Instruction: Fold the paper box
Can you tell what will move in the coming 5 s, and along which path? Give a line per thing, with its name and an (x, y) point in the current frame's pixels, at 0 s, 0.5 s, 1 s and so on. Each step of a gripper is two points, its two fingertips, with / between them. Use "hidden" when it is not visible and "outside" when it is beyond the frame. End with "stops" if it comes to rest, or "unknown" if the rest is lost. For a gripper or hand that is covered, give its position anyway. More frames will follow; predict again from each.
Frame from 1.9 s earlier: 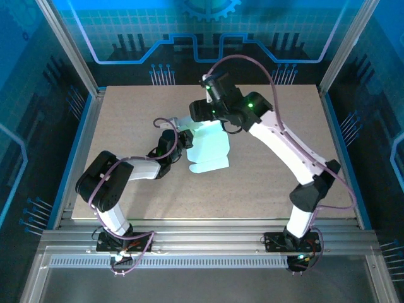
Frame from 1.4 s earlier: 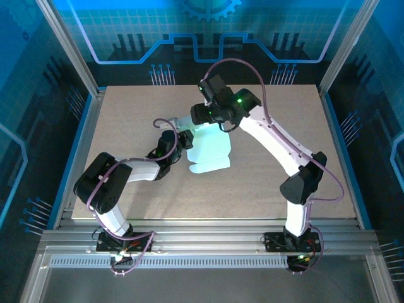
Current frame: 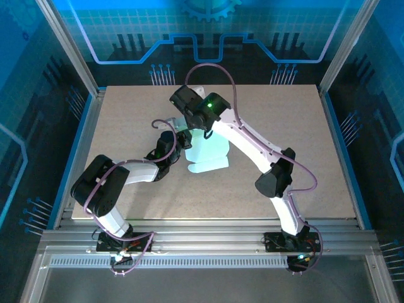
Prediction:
robot's right gripper: (196, 119)/(213, 114) (199, 117)/(206, 116) (199, 116)/(205, 115) (194, 118)/(210, 114) (228, 105)/(241, 104) (221, 115)/(226, 114) (210, 125)/(215, 123) (208, 127)/(215, 122) (219, 135)/(234, 129) (222, 145)/(225, 145) (220, 141)/(220, 141)

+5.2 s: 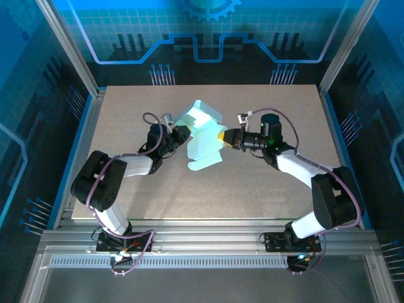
light blue paper box: (202, 133) (203, 134) (202, 134) (202, 136) (201, 138) (202, 140) (201, 140) (202, 140) (203, 145) (203, 152) (202, 153)
robot's left gripper: (189, 129)/(190, 129) (189, 131)/(190, 130) (191, 131)/(191, 131) (191, 133)/(191, 132) (191, 134)/(191, 134) (190, 135)/(191, 135) (190, 137)/(190, 136) (190, 138)/(190, 137) (186, 145)/(186, 144) (180, 160)/(181, 159) (180, 165)/(181, 165)
robot's right gripper: (219, 137)/(219, 137) (222, 119)/(230, 120) (216, 105)/(225, 102) (208, 118)/(214, 114) (204, 125)/(212, 118) (208, 122)/(213, 115) (211, 117)/(213, 113) (212, 114)/(213, 113) (213, 122)/(213, 121) (212, 141)/(212, 141) (210, 147)/(211, 147)

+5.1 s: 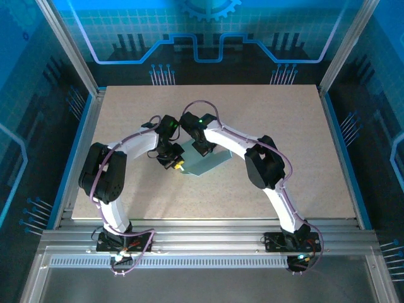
robot's left gripper: (180, 165)/(181, 165) (181, 165)/(182, 164) (182, 161)/(182, 161) (183, 159)/(183, 159) (183, 160)/(183, 159) (181, 161)/(185, 158) (179, 160)/(187, 155) (179, 160)/(187, 154) (173, 161)/(191, 150) (168, 150)/(188, 145) (170, 158)/(186, 159)
robot's right gripper: (210, 148)/(211, 147) (208, 152)/(216, 146) (210, 136)/(221, 132) (218, 134)/(225, 134) (209, 140)/(214, 140) (212, 141)/(217, 140) (212, 141)/(219, 139) (213, 137)/(219, 135) (220, 136)/(230, 135) (230, 140)/(241, 142) (225, 127)/(235, 129)

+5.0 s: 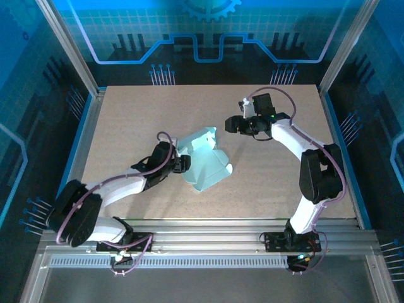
light blue paper box: (204, 159) (206, 158) (203, 163) (206, 162) (208, 161) (210, 160) (206, 159) (203, 160) (200, 163) (196, 163) (209, 162)
robot's left gripper: (171, 158)/(186, 159) (179, 156)/(187, 156) (182, 154)/(184, 154) (187, 151)/(188, 151) (199, 146)/(200, 146) (200, 144)/(200, 143) (199, 143)/(200, 143) (196, 146)/(196, 145) (182, 154)/(182, 154) (182, 147)/(182, 147) (195, 147)/(196, 148)
robot's right gripper: (225, 127)/(235, 129) (228, 127)/(237, 129) (228, 127)/(238, 128) (232, 125)/(240, 127) (216, 132)/(221, 135) (206, 133)/(209, 135) (204, 135)/(206, 136) (204, 136)/(208, 138) (227, 125)/(233, 129) (227, 125)/(234, 128) (224, 120)/(231, 122)

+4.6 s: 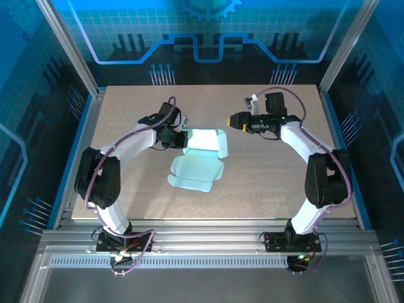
light blue paper box: (199, 159) (211, 163) (216, 165) (215, 167) (214, 169) (214, 169) (213, 168) (213, 166) (209, 163) (205, 159) (211, 160)
robot's left gripper: (184, 144)/(185, 144) (197, 147)/(197, 147) (203, 149)/(203, 149) (202, 148)/(205, 149) (200, 150)/(206, 152) (195, 152)/(204, 156) (200, 150)/(205, 152) (207, 147)/(208, 147) (205, 144)/(205, 144) stops
robot's right gripper: (227, 123)/(234, 125) (223, 120)/(230, 121) (209, 131)/(218, 132) (212, 143)/(220, 144) (216, 145)/(223, 145) (217, 146)/(224, 146) (217, 146)/(224, 146) (216, 144)/(222, 144) (211, 143)/(217, 144) (208, 137)/(213, 139) (209, 133)/(219, 136)

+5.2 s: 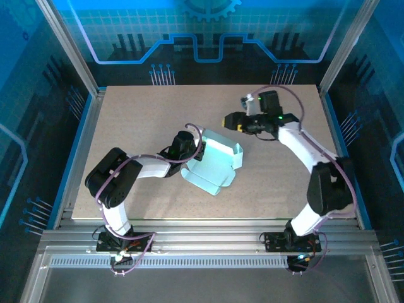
light blue paper box: (213, 161) (206, 153) (199, 145) (188, 157) (199, 157) (199, 157) (199, 157) (196, 157) (193, 151) (201, 143) (214, 140)
robot's left gripper: (203, 142)/(203, 143) (196, 142)/(196, 142) (195, 126)/(196, 126) (188, 142)/(190, 146) (193, 129)/(199, 142) (183, 93)/(204, 108) (131, 144)/(150, 135) (140, 167)/(153, 152) (142, 163)/(154, 148) (148, 162)/(160, 147) (158, 164)/(171, 151)
robot's right gripper: (223, 124)/(233, 127) (243, 133)/(253, 137) (251, 130)/(260, 134) (249, 132)/(258, 137) (248, 129)/(257, 133) (216, 130)/(223, 125) (193, 141)/(193, 131) (196, 143)/(196, 140) (198, 142)/(198, 142) (223, 131)/(223, 131) (237, 146)/(238, 146)

